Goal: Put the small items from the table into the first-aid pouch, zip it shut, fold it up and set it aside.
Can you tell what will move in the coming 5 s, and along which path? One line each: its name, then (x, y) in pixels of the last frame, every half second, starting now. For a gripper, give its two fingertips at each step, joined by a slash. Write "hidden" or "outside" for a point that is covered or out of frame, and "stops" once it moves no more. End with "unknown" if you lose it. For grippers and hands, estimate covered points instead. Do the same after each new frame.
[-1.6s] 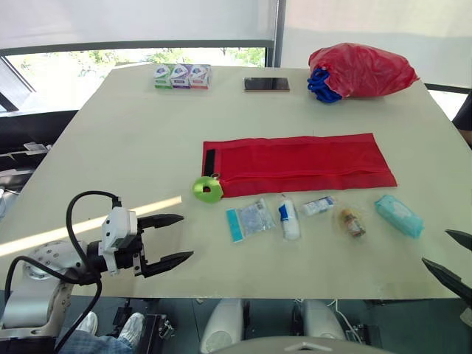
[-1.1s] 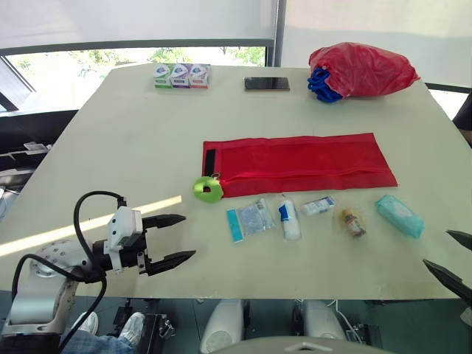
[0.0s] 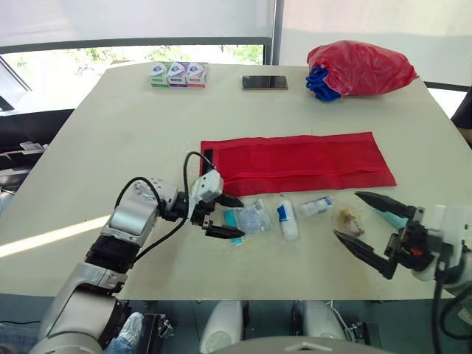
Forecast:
red first-aid pouch: (294, 164) (294, 164) (294, 164) (294, 164) (294, 164) (294, 164) (293, 164) (293, 164) (292, 163) (297, 162) (307, 166)
clear packet with teal strip: (250, 220) (251, 216) (252, 211) (253, 207) (280, 200) (283, 198) (290, 198) (294, 198) (297, 198) (287, 194) (260, 195)
left gripper: (244, 206)/(246, 234) (243, 209)/(245, 229) (243, 213)/(244, 223) (242, 216)/(243, 218) (267, 207)/(267, 209) (268, 199)/(269, 204) (263, 184)/(267, 198) (252, 179)/(254, 188) (240, 173)/(241, 177) (246, 166)/(246, 169) (251, 173)/(251, 176)
right gripper: (354, 192)/(333, 230) (343, 190)/(322, 224) (332, 187)/(310, 218) (321, 184)/(299, 212) (295, 190)/(274, 198) (284, 188)/(282, 190) (291, 188)/(288, 190) (294, 188)/(292, 190) (298, 188)/(296, 190) (288, 184)/(286, 186) (262, 184)/(260, 186)

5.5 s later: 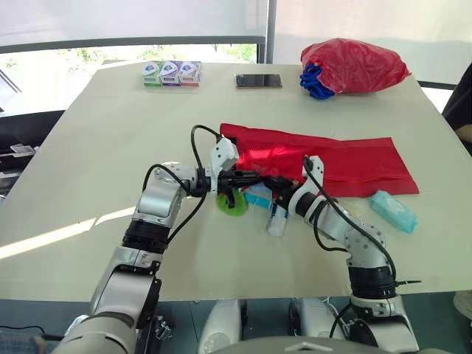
red first-aid pouch: (313, 164) (317, 165) (318, 164) (311, 157) (310, 157) (311, 158) (310, 158) (306, 157) (307, 157) (302, 159) (295, 162)
clear packet with teal strip: (261, 186) (263, 181) (266, 177) (263, 176) (261, 180) (260, 181) (261, 181) (261, 180) (259, 179) (249, 177) (235, 173)
large white bandage roll: (279, 218) (276, 216) (275, 214) (276, 215) (276, 217) (278, 221) (281, 224) (280, 224) (279, 222) (280, 223) (282, 226)
left gripper: (261, 176)/(261, 178) (265, 175)/(265, 178) (267, 175)/(267, 178) (265, 176)/(265, 178) (269, 181)/(269, 184) (270, 184)/(270, 187) (270, 185)/(270, 188) (269, 184)/(269, 187) (269, 183)/(269, 186) (257, 184)/(257, 187) (239, 181)/(240, 184)
right gripper: (262, 177)/(260, 178) (267, 174)/(265, 176) (270, 173)/(268, 175) (271, 173)/(267, 176) (275, 178)/(271, 181) (275, 179)/(272, 182) (282, 185)/(279, 187) (284, 191)/(281, 192) (268, 189)/(266, 191) (276, 183)/(274, 185) (305, 178)/(298, 185)

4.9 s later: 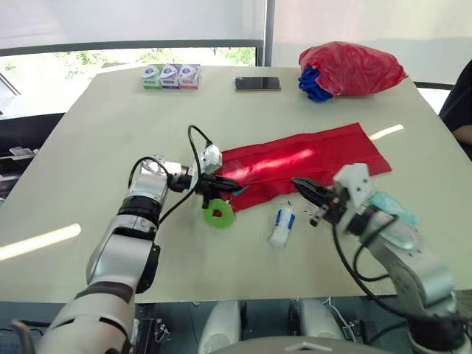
red first-aid pouch: (296, 163) (288, 158) (291, 158) (290, 157) (287, 156) (278, 161) (270, 177) stops
clear packet with teal strip: (237, 177) (230, 156) (235, 153) (233, 152) (229, 151) (217, 155) (202, 170) hidden hidden hidden hidden
large white bandage roll: (282, 226) (282, 226) (282, 226) (282, 226) (282, 226) (282, 226) (282, 226) (282, 226) (282, 226) (282, 226) (273, 227)
left gripper: (241, 185)/(241, 188) (232, 165)/(237, 169) (255, 144)/(260, 169) (268, 153)/(270, 166) (276, 160)/(276, 163) (266, 163)/(266, 166) (258, 180)/(258, 183) stops
right gripper: (294, 178)/(291, 180) (353, 178)/(327, 203) (364, 170)/(333, 195) (369, 168)/(338, 191) (374, 169)/(342, 190) (370, 180)/(339, 201) (341, 198)/(315, 224) (305, 207)/(290, 240) (295, 196)/(301, 235) (277, 204)/(294, 234) (280, 217)/(283, 227)

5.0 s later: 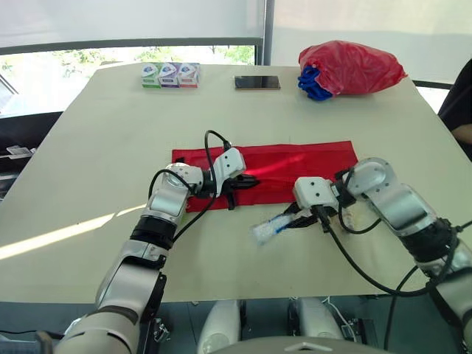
red first-aid pouch: (270, 176) (273, 176) (274, 175) (275, 175) (278, 177) (280, 179) stops
large white bandage roll: (273, 227) (285, 195) (285, 186) (285, 184) (284, 183) (271, 176) (273, 176) (276, 177) (276, 177) (274, 173) (270, 168)
left gripper: (260, 181)/(260, 183) (263, 180)/(263, 182) (266, 178)/(266, 180) (268, 176)/(268, 178) (272, 177)/(272, 180) (277, 182)/(277, 184) stops
right gripper: (280, 217)/(283, 227) (296, 194)/(295, 201) (292, 186)/(290, 192) (289, 182)/(286, 188) (287, 182)/(285, 188) (276, 181)/(274, 186) (277, 177)/(263, 190) (297, 181)/(275, 196) (289, 192)/(284, 197) (284, 189)/(282, 192) (296, 185)/(292, 189)

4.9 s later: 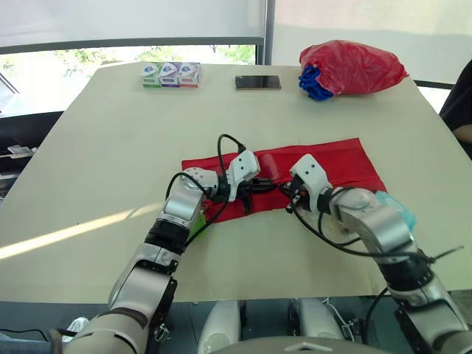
red first-aid pouch: (283, 179) (282, 176) (278, 174) (279, 174) (281, 175) (285, 176) (287, 176) (288, 176) (288, 176) (287, 174) (290, 172)
small white bandage roll: (322, 211) (322, 211) (322, 211) (322, 211) (324, 211) (327, 212) (315, 202) (303, 193) (297, 183) (294, 178) (295, 173)
right gripper: (280, 184)/(278, 187) (361, 188)/(349, 200) (471, 240)/(457, 268) (445, 219)/(424, 249) (395, 202)/(377, 234) (329, 187)/(323, 221) (316, 188)/(311, 210) (303, 188)/(300, 199) (296, 182)/(293, 187) (290, 177)/(287, 182) (293, 170)/(290, 176)

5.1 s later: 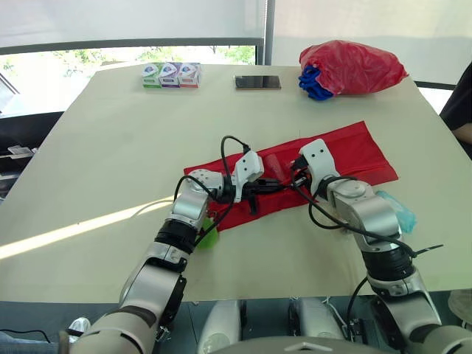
red first-aid pouch: (291, 172) (286, 178) (285, 176) (285, 176) (285, 176) (287, 177) (280, 175) (273, 171) (276, 171) (279, 171) (281, 171)
large white bandage roll: (275, 168) (273, 168) (273, 167) (273, 167) (273, 167) (273, 167) (268, 166) (260, 161) (263, 161) (267, 161) (269, 161)
small white bandage roll: (296, 172) (298, 177) (298, 177) (295, 174) (288, 167) (287, 164) (283, 164) (275, 161) (278, 161) (281, 161) (283, 161)
left gripper: (285, 185)/(285, 187) (285, 185)/(285, 187) (284, 184)/(284, 187) (284, 185)/(284, 187) (283, 185)/(283, 187) (285, 185)/(285, 187) (276, 184)/(276, 186) (263, 178)/(263, 180) (265, 178)/(265, 180) (269, 179)/(269, 181) (271, 179)/(271, 181)
right gripper: (294, 169)/(291, 175) (304, 176)/(298, 184) (310, 184)/(308, 187) (305, 182)/(303, 185) (294, 177)/(292, 180) (291, 179)/(289, 182) (333, 196)/(330, 199) (445, 235)/(412, 261) (467, 254)/(448, 279) (436, 244)/(400, 262) (386, 221)/(349, 230)

